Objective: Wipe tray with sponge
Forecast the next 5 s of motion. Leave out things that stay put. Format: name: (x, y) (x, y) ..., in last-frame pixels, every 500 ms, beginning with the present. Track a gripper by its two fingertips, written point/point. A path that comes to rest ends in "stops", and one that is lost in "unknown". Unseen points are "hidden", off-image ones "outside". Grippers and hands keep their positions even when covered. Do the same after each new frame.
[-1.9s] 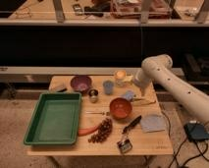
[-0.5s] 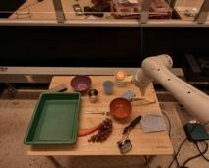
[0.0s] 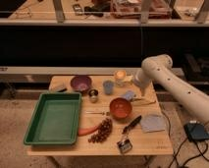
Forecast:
robot's right gripper: (141, 94)/(123, 83) (141, 94)/(123, 83) (141, 94)/(123, 83) (139, 92)/(121, 82) (140, 93)/(121, 83) (139, 95)/(121, 86) (140, 96)/(122, 88) (141, 96)/(123, 89) (141, 94)/(123, 88) (140, 93)/(122, 87) (140, 94)/(121, 89)

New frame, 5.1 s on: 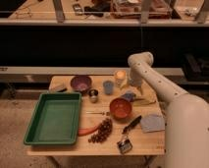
robot's right gripper: (140, 94)/(121, 90) (139, 96)/(120, 92) (139, 96)/(120, 92) (139, 95)/(120, 92) (139, 95)/(121, 92) (140, 96)/(121, 93) (139, 97)/(120, 94) (138, 97)/(120, 95) (134, 97)/(123, 95) (129, 96)/(128, 95) (132, 94)/(131, 94)

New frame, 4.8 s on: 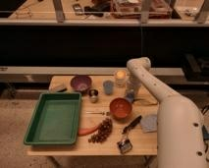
blue sponge: (129, 97) (129, 91) (130, 83) (125, 84) (108, 86) (88, 87) (76, 94) (76, 95) (72, 98) (62, 106) (52, 113)
robot's right gripper: (130, 95)/(129, 95) (133, 88)/(132, 88) (135, 80)/(134, 80) (131, 81)/(130, 81) (114, 83)/(113, 82) (95, 83)/(93, 82) (82, 90)/(81, 90) (82, 90)/(80, 90) (77, 91)/(76, 91) (57, 97)/(56, 97) (55, 105)/(53, 105)

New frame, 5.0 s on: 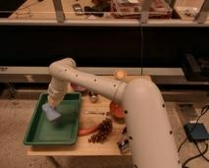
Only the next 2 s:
blue sponge: (52, 113) (53, 119) (54, 125) (55, 128) (58, 126)
robot's right gripper: (55, 105)/(53, 105) (58, 110)/(57, 110) (56, 116)/(55, 117) (56, 119)/(55, 120) (57, 119)/(56, 119)

